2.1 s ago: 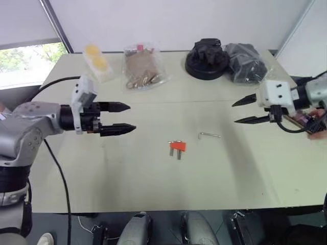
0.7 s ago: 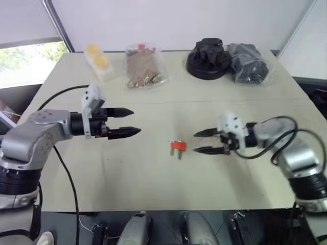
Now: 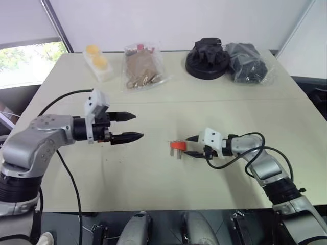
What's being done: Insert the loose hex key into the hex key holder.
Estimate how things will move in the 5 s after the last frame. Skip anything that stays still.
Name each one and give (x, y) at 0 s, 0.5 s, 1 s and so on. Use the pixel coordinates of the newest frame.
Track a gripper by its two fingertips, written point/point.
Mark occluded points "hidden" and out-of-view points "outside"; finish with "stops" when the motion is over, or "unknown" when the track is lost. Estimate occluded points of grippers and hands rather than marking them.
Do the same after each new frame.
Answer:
orange hex key holder with keys: (178, 148) (177, 147) (176, 147) (172, 93) (164, 84) (160, 77) (159, 80) (160, 84) (161, 85) (161, 87) (157, 92)
left gripper: (136, 116)/(144, 135) (137, 119)/(144, 137) (135, 119)/(144, 137) (148, 94)/(157, 110) (158, 78)/(167, 91) (157, 85)/(166, 97) (158, 81)/(168, 93) (159, 81)/(168, 90) (160, 84)/(166, 88) (160, 85)/(167, 89) (163, 84)/(170, 91)
right gripper: (185, 140)/(183, 152) (182, 138)/(181, 151) (181, 141)/(180, 151) (178, 86)/(176, 97) (171, 78)/(170, 89) (169, 70)/(166, 82) (167, 73)/(166, 85) (167, 77)/(166, 89) (169, 77)/(167, 89) (167, 79)/(166, 92) (162, 85)/(162, 97)

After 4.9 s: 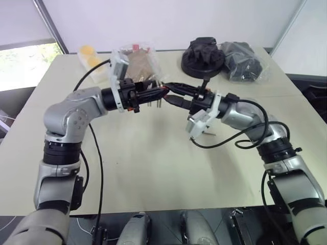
orange hex key holder with keys: (157, 92) (157, 93) (156, 93) (153, 97) (150, 101) (151, 100) (150, 99) (146, 94) (149, 86) stops
silver hex key: (205, 134) (205, 134) (205, 134) (206, 134) (206, 134) (202, 123) (192, 97) (179, 47) (165, 58) (159, 55) (155, 62)
left gripper: (162, 84)/(170, 90) (164, 87)/(170, 91) (164, 88)/(169, 91) (160, 93)/(165, 96) (158, 96)/(163, 100) (159, 96)/(163, 99) (158, 94)/(163, 97) (154, 90)/(158, 93) (157, 81)/(161, 83) stops
right gripper: (162, 85)/(162, 96) (162, 85)/(162, 97) (167, 80)/(165, 102) (191, 102)/(189, 122) (203, 122)/(201, 139) (197, 116)/(196, 125) (188, 95)/(188, 97) (180, 37)/(178, 39) (165, 47)/(162, 50) (159, 44)/(157, 47) (155, 51)/(153, 54)

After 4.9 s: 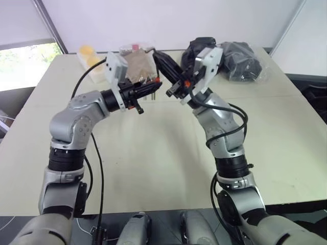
orange hex key holder with keys: (150, 85) (151, 85) (152, 86) (152, 86) (153, 86) (154, 85) (155, 85) (155, 84) (153, 82) (151, 81) (162, 95)
silver hex key: (155, 62) (155, 62) (156, 62) (156, 63) (156, 63) (157, 62) (157, 61) (157, 61) (157, 62) (158, 75) (169, 96)
left gripper: (158, 81)/(162, 83) (158, 81)/(163, 83) (159, 81)/(164, 83) (160, 81)/(165, 83) (161, 81)/(165, 83) (162, 80)/(166, 83) (162, 80)/(167, 82) (163, 79)/(168, 81) (161, 76)/(166, 79) (159, 75)/(164, 77) (169, 89)/(173, 91)
right gripper: (155, 51)/(153, 54) (155, 51)/(152, 54) (155, 51)/(152, 54) (155, 51)/(152, 54) (155, 51)/(152, 54) (155, 51)/(152, 54) (155, 50)/(152, 53) (155, 50)/(152, 53) (156, 50)/(153, 54) (165, 61)/(156, 68) (192, 86)/(181, 95)

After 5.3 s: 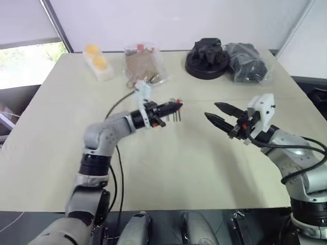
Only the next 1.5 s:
orange hex key holder with keys: (173, 109) (185, 134) (182, 139) (185, 138)
silver hex key: (179, 109) (190, 134) (187, 139) (191, 138)
left gripper: (180, 103)/(183, 104) (191, 126)/(195, 128) (169, 117)/(178, 123) (142, 101)/(155, 112)
right gripper: (214, 104)/(204, 113) (220, 102)/(209, 112) (215, 107)/(206, 118) (212, 112)/(205, 126)

